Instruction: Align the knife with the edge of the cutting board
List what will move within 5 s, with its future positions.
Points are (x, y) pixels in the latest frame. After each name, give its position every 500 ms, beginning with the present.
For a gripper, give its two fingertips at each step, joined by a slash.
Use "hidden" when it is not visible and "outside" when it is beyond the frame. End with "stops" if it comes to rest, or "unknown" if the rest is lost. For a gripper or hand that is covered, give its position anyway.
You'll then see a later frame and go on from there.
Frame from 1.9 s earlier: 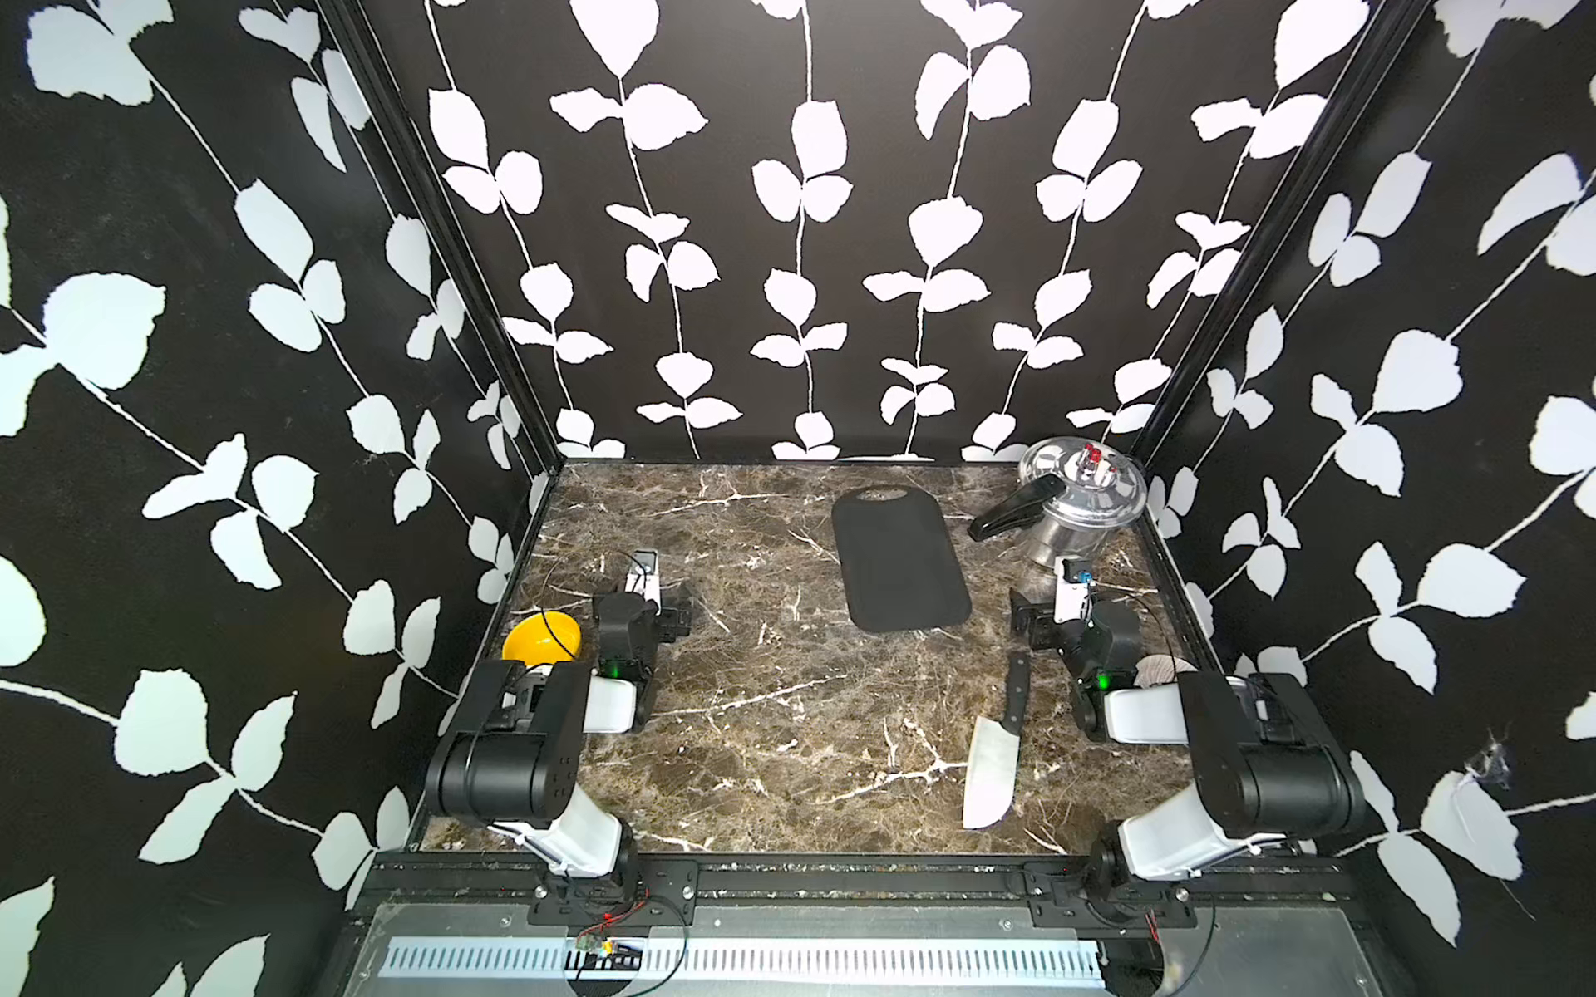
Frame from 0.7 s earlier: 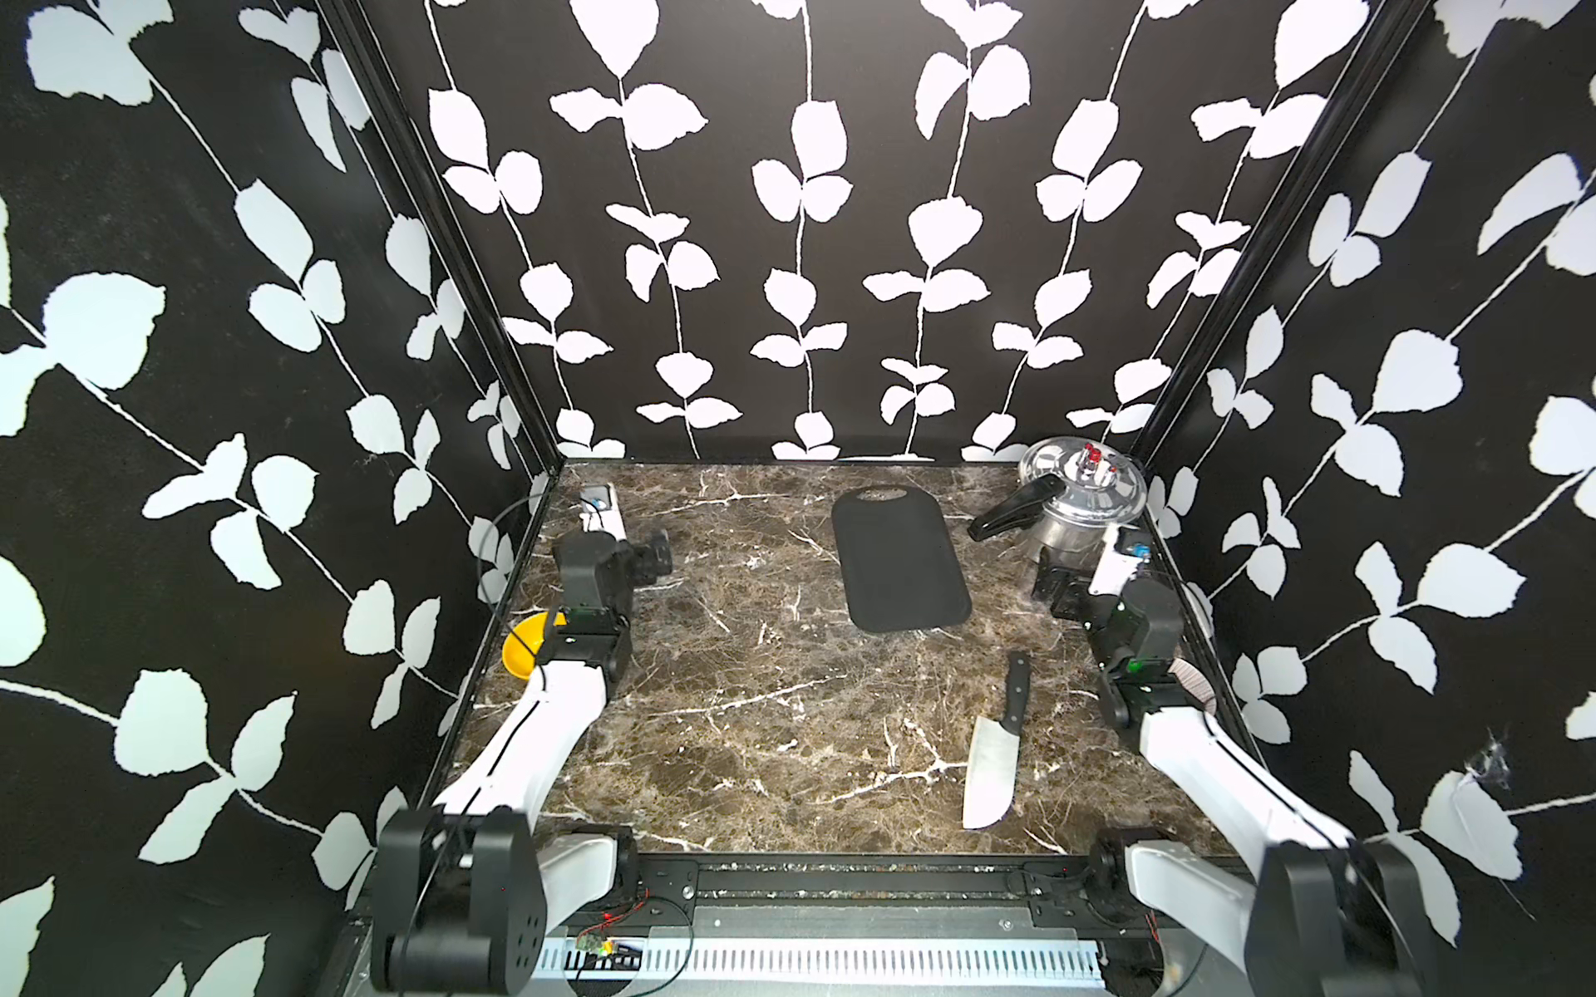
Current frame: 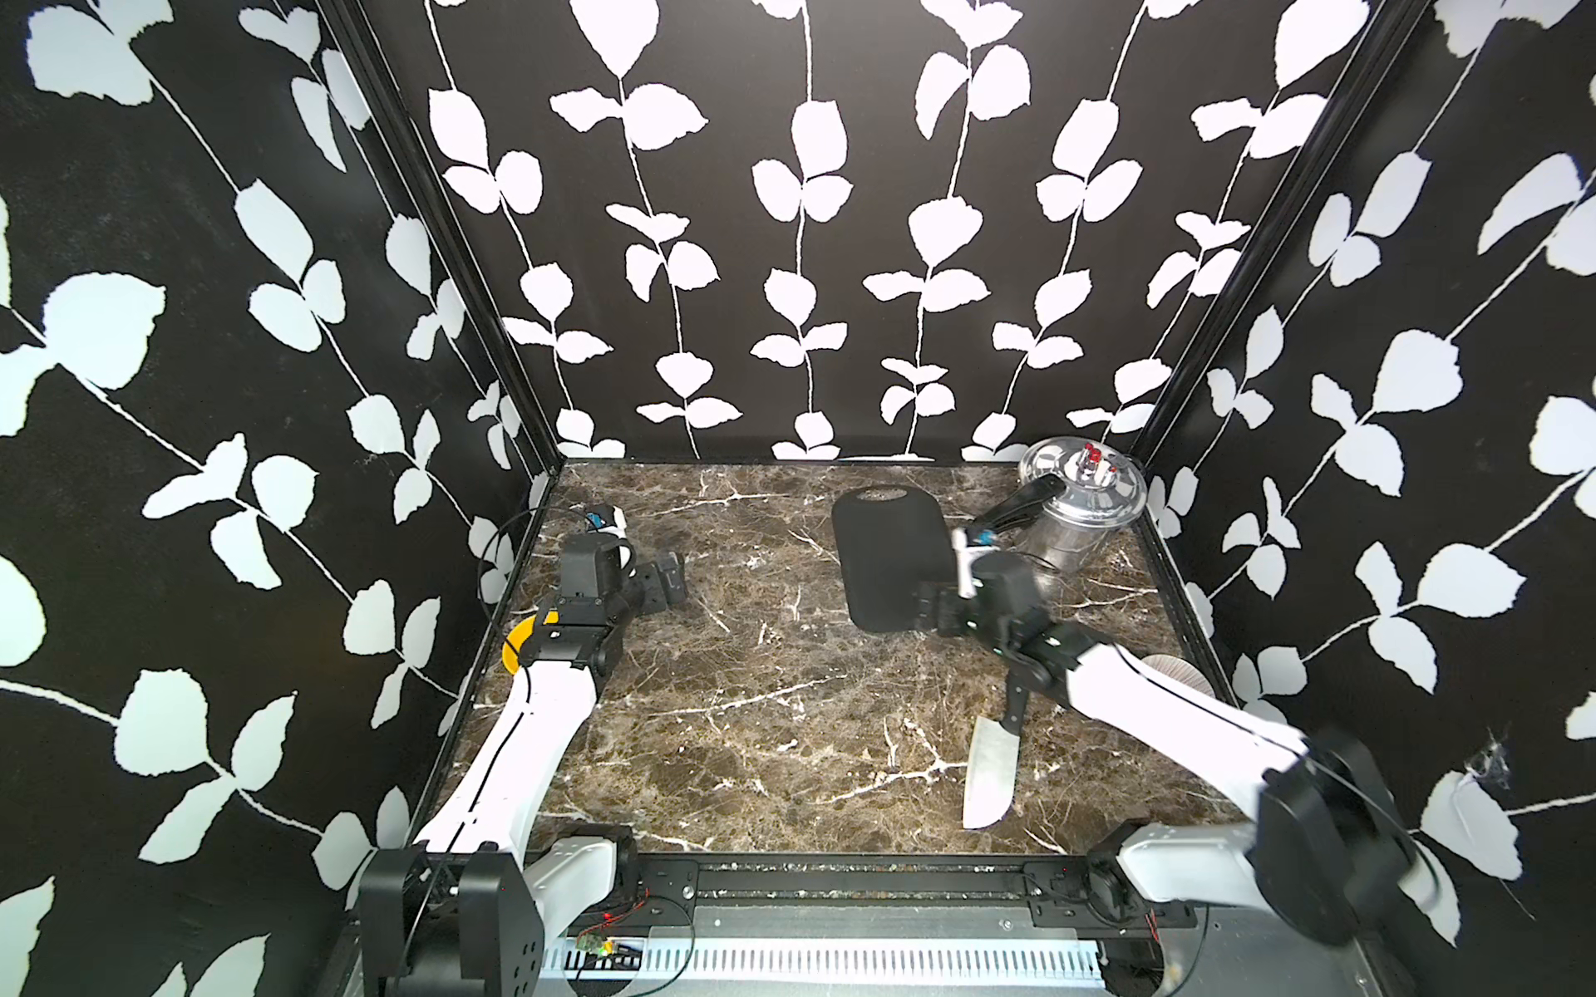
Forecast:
black cutting board: (900, 558) (900, 558) (900, 558) (900, 558) (890, 562) (839, 597) (794, 653) (782, 673) stops
robot's left gripper: (616, 575)/(676, 561) (628, 595)/(687, 579) (626, 602)/(686, 587) (625, 607)/(685, 591) (621, 609)/(682, 592) (623, 609)/(683, 592) (625, 619)/(685, 602) (653, 635)/(707, 615) (675, 634)/(725, 613) stops
robot's right gripper: (912, 589)/(969, 585) (831, 505)/(885, 498) (896, 481)/(944, 489) (900, 501)/(944, 516) (897, 497)/(937, 512) (810, 526)/(850, 531) (737, 599)/(782, 589) (813, 628)/(866, 628) (825, 681)/(880, 687) (828, 693)/(885, 699) (825, 701)/(881, 712)

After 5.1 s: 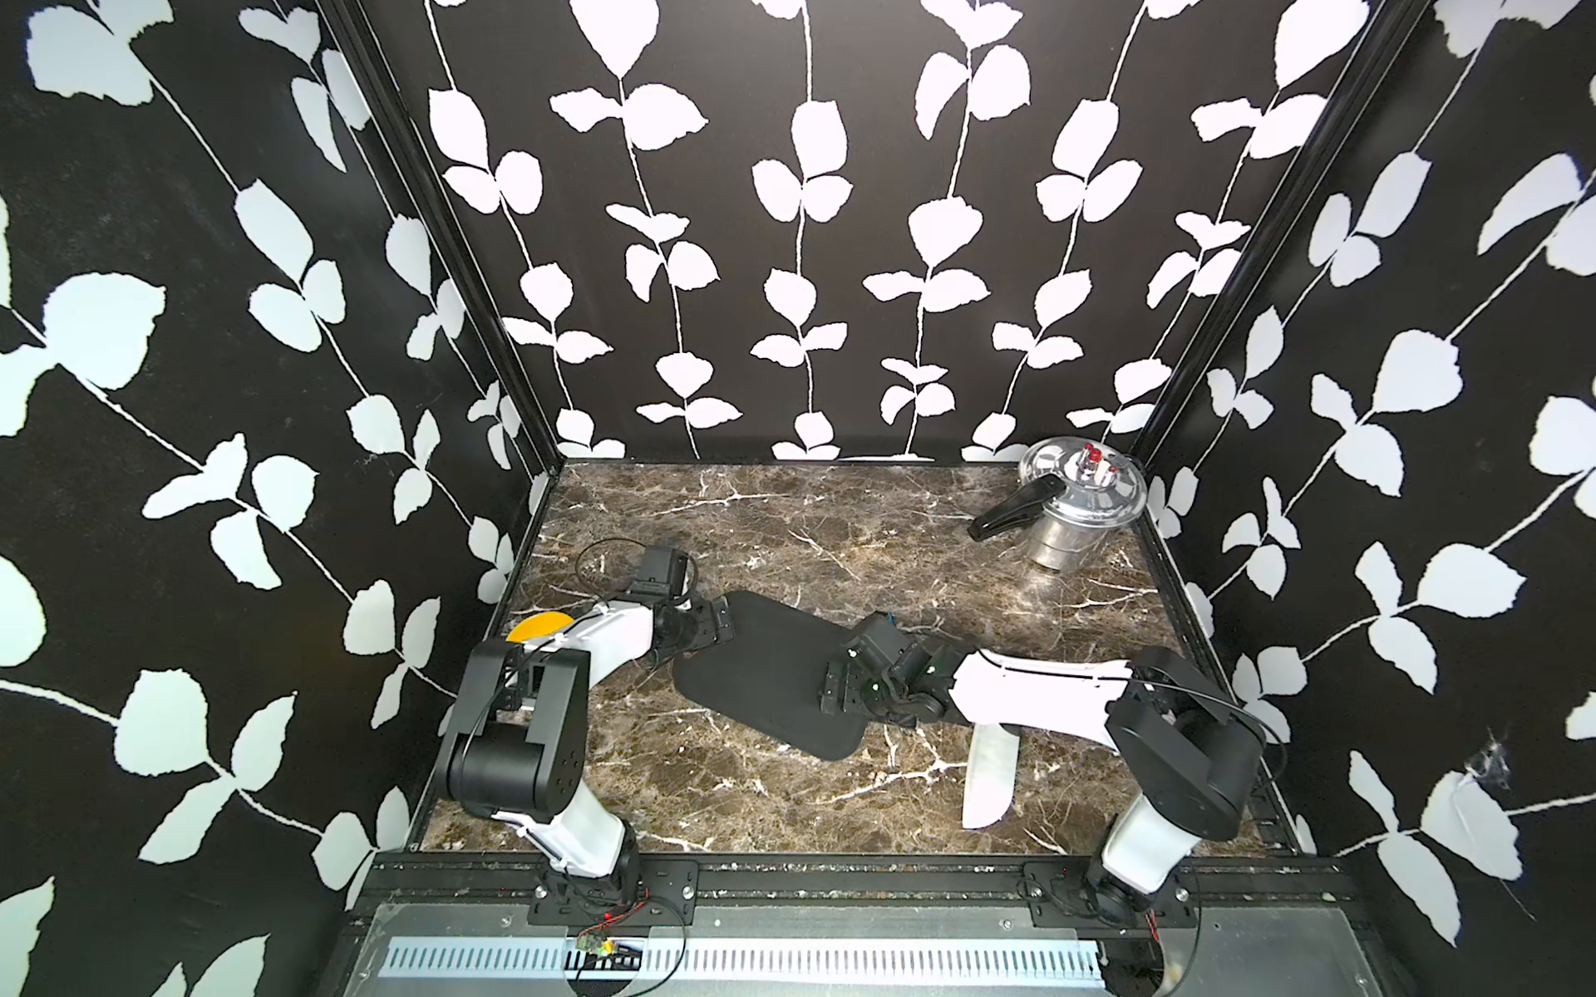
cleaver knife with black handle: (997, 753) (997, 753) (997, 753) (997, 753) (997, 753) (998, 753) (1001, 753) (1015, 720) stops
robot's left gripper: (681, 646)/(732, 627) (683, 667)/(735, 646) (694, 680)/(745, 657) (688, 685)/(741, 663) (681, 669)/(737, 650) (685, 672)/(740, 652) (683, 670)/(739, 649) (677, 668)/(734, 650) (671, 653)/(730, 643) stops
robot's right gripper: (822, 693)/(876, 705) (832, 650)/(882, 666) (841, 637)/(891, 649) (847, 641)/(899, 652) (941, 647)/(999, 667) (990, 686)/(1049, 714) (934, 648)/(986, 669) (893, 636)/(946, 651) (914, 639)/(971, 650) (922, 638)/(980, 651) (934, 638)/(992, 652)

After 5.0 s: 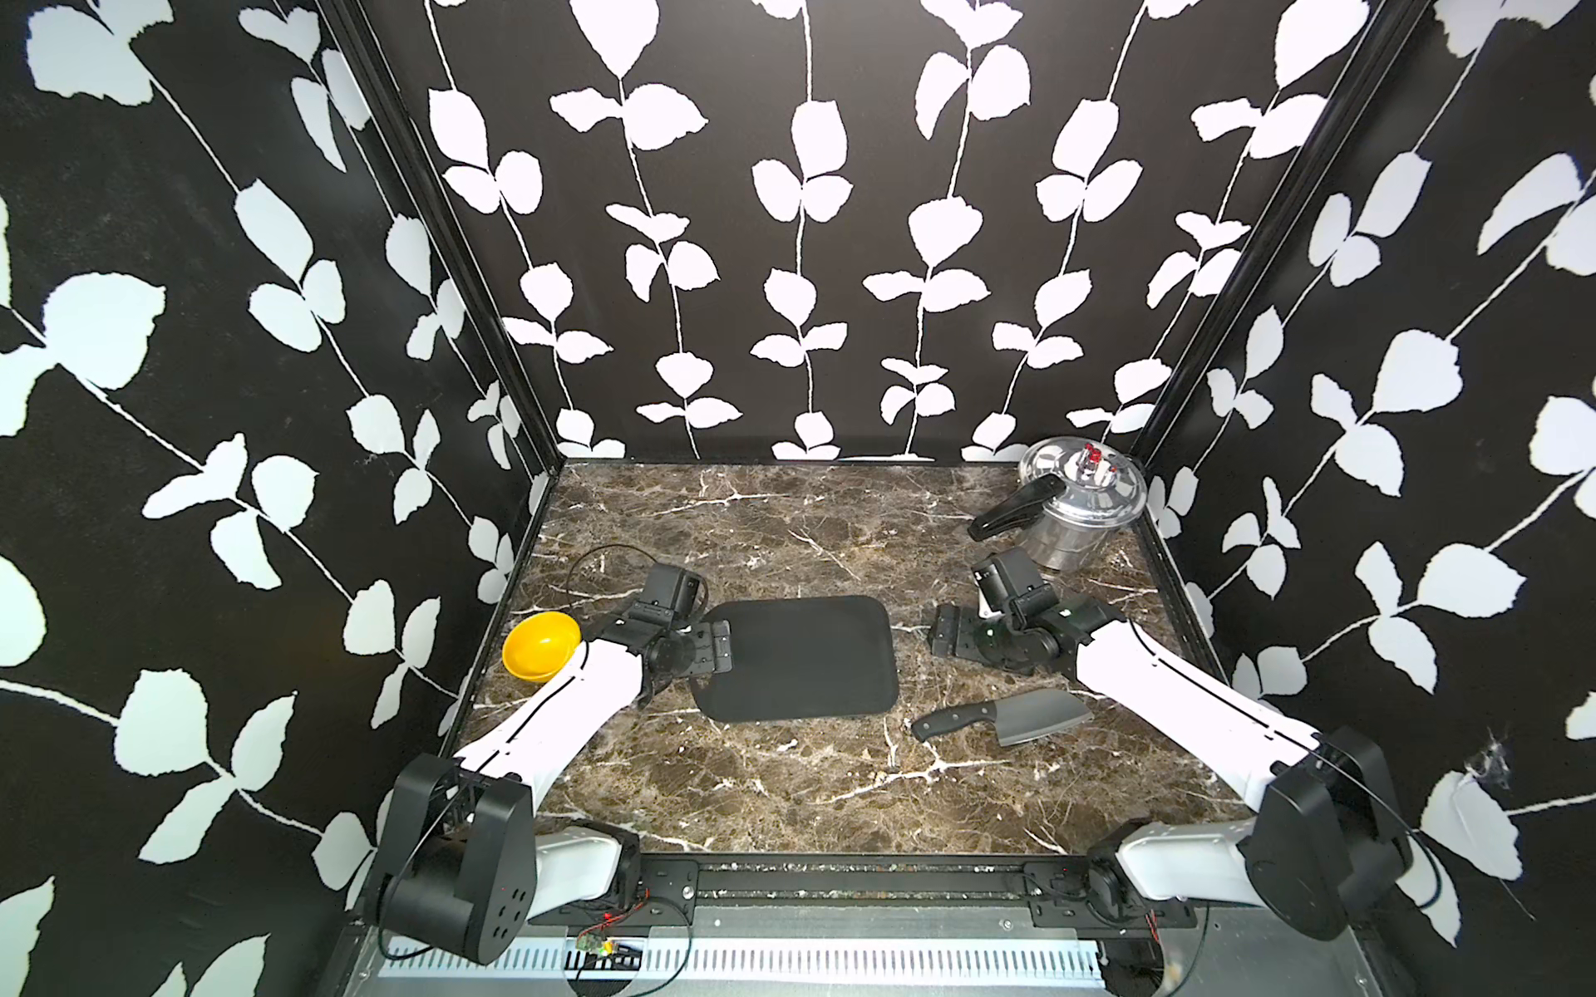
cleaver knife with black handle: (1013, 718) (1013, 718) (1013, 718) (1011, 716) (1003, 702) (977, 682) stops
robot's left gripper: (665, 660)/(724, 649) (677, 624)/(735, 611) (681, 621)/(739, 609) (681, 623)/(739, 611) stops
robot's right gripper: (933, 637)/(991, 651) (949, 692)/(997, 710) (955, 716)/(999, 746) (943, 688)/(979, 720) (957, 706)/(979, 723) (951, 706)/(970, 713) (946, 696)/(975, 705) (942, 684)/(971, 692) (936, 694)/(971, 704) stops

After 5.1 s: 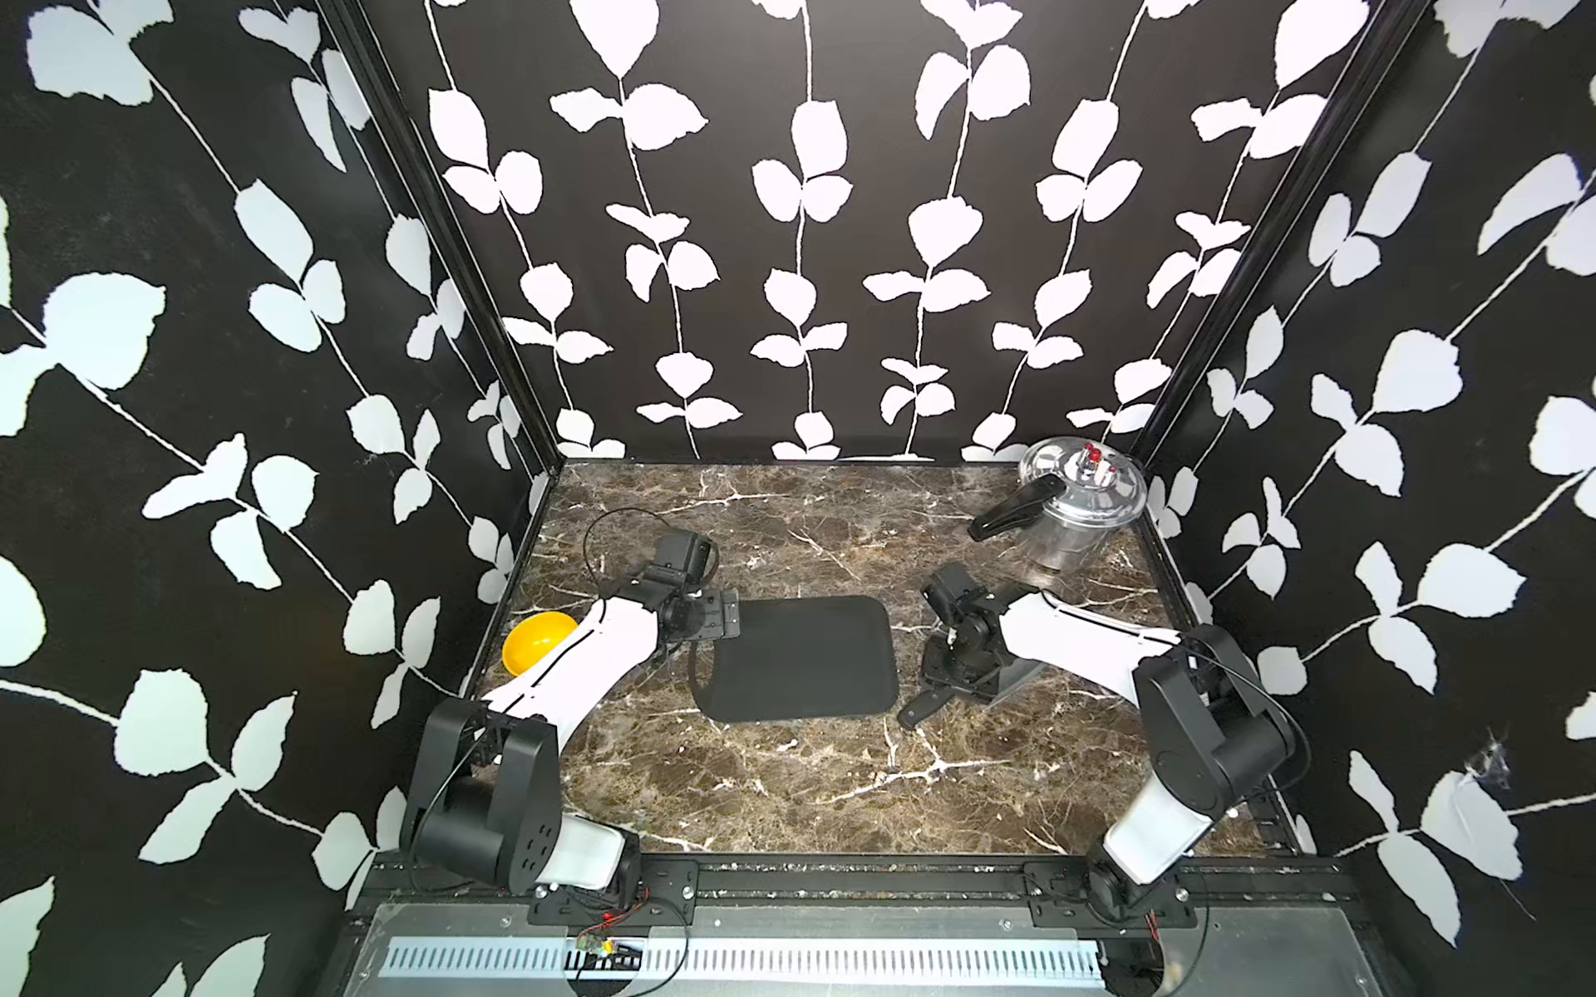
cleaver knife with black handle: (980, 678) (980, 678) (965, 661) (963, 663) (959, 664) (951, 665) (909, 657) (875, 669) (873, 677) stops
robot's right gripper: (928, 685)/(963, 695) (928, 681)/(960, 692) (936, 689)/(958, 697) (940, 689)/(960, 695) (941, 683)/(965, 691) (942, 686)/(955, 690) (898, 674)/(911, 676) (861, 697)/(874, 698) stops

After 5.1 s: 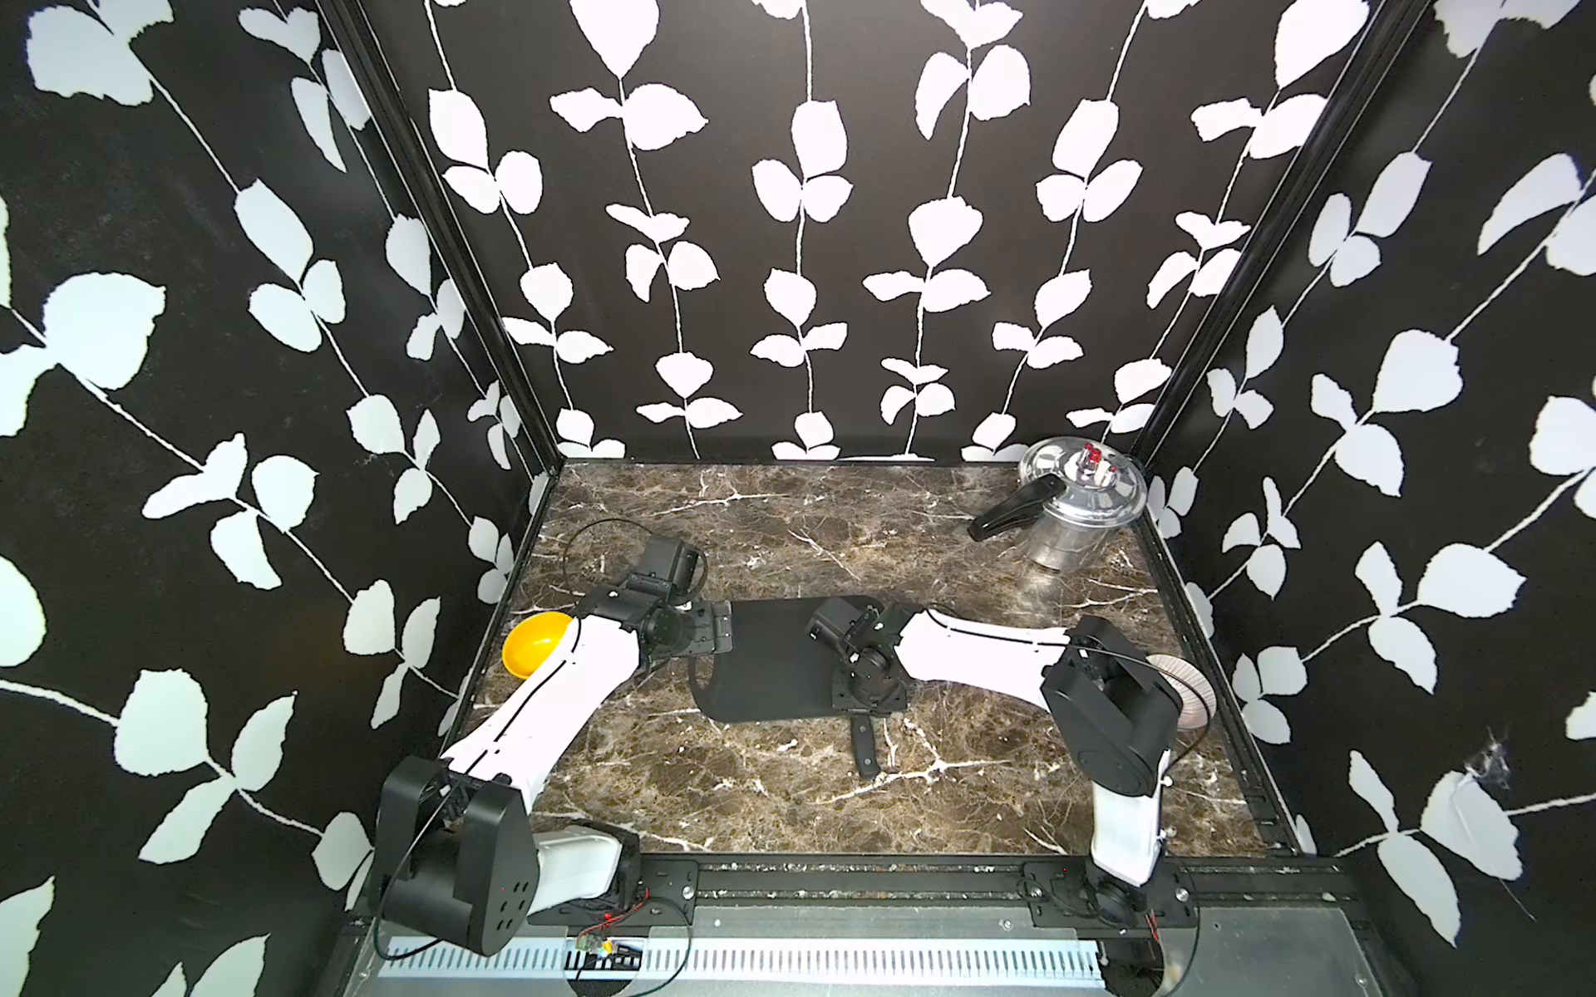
robot's right gripper: (854, 706)/(867, 707) (854, 705)/(868, 706) (856, 704)/(869, 705) (859, 701)/(873, 702) (860, 702)/(873, 703) (859, 703)/(872, 704) (863, 707)/(877, 707) (859, 705)/(873, 705) (851, 704)/(881, 704) (917, 625)/(975, 643) (907, 662)/(968, 670)

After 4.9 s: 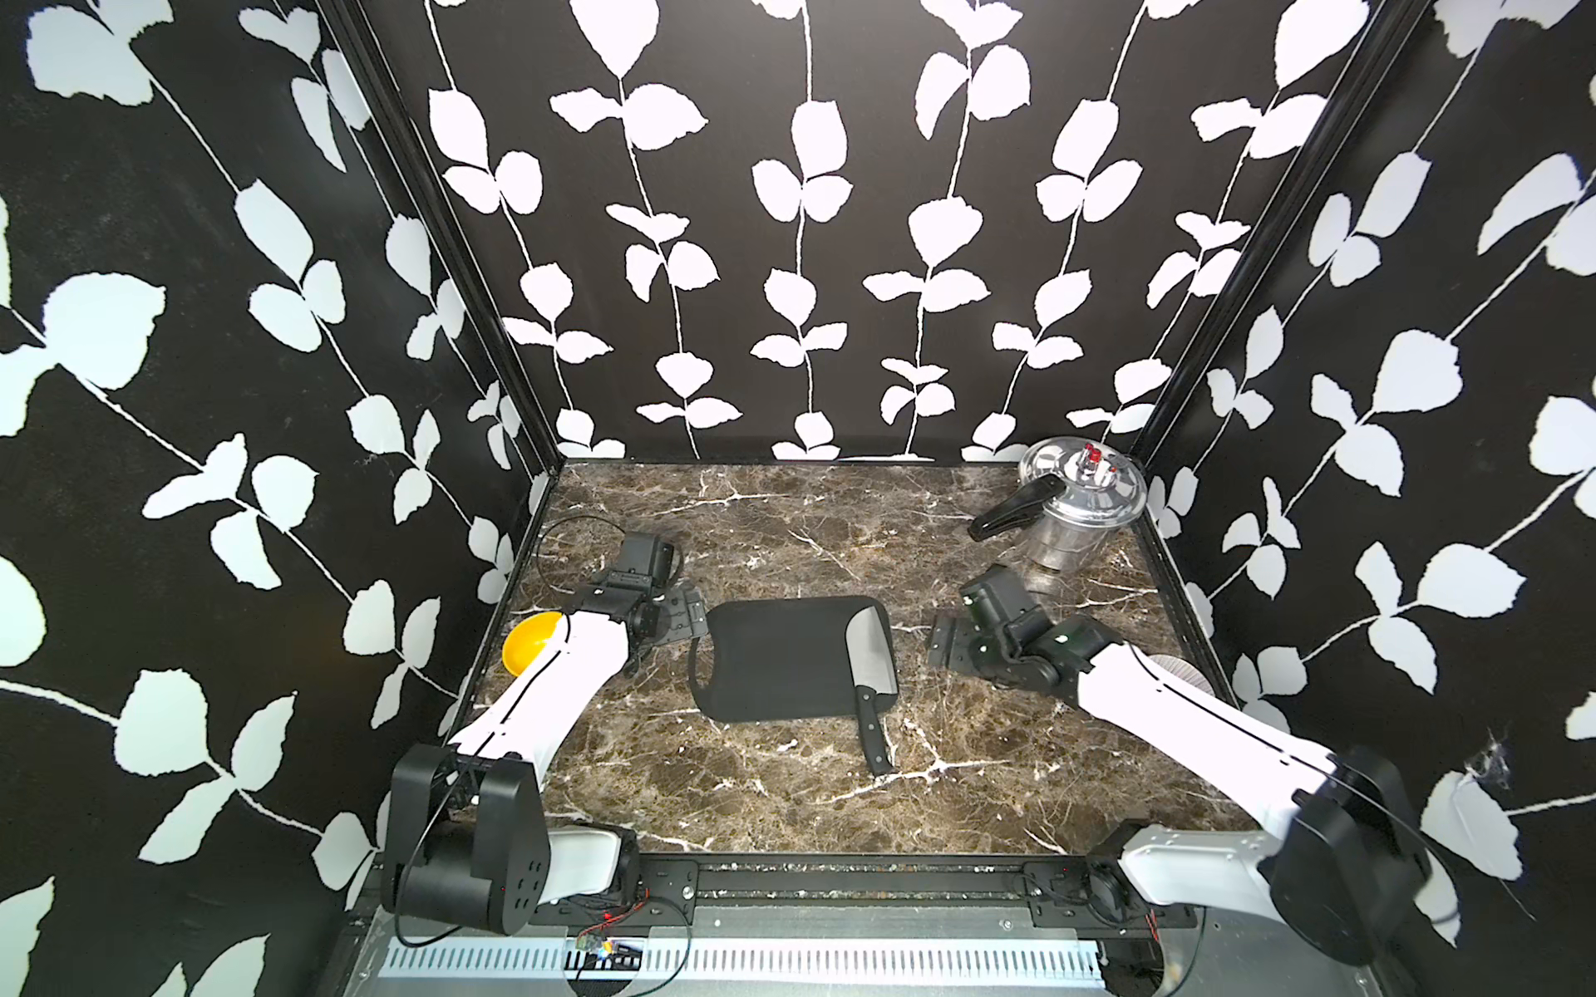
robot's left gripper: (632, 633)/(692, 616) (648, 648)/(706, 628) (651, 648)/(709, 630) (650, 648)/(709, 630) (650, 649)/(708, 631) (650, 650)/(709, 631) (650, 650)/(709, 631) (648, 638)/(707, 620) (630, 618)/(691, 603) (599, 602)/(659, 592) (605, 582)/(665, 581)
robot's right gripper: (929, 643)/(989, 659) (848, 686)/(891, 684) (852, 704)/(875, 705) (853, 709)/(875, 710) (855, 707)/(873, 708) (854, 710)/(871, 710) (854, 710)/(871, 710) (847, 692)/(888, 692) (918, 630)/(980, 637) (1047, 605)/(1116, 620) (1047, 597)/(1111, 608)

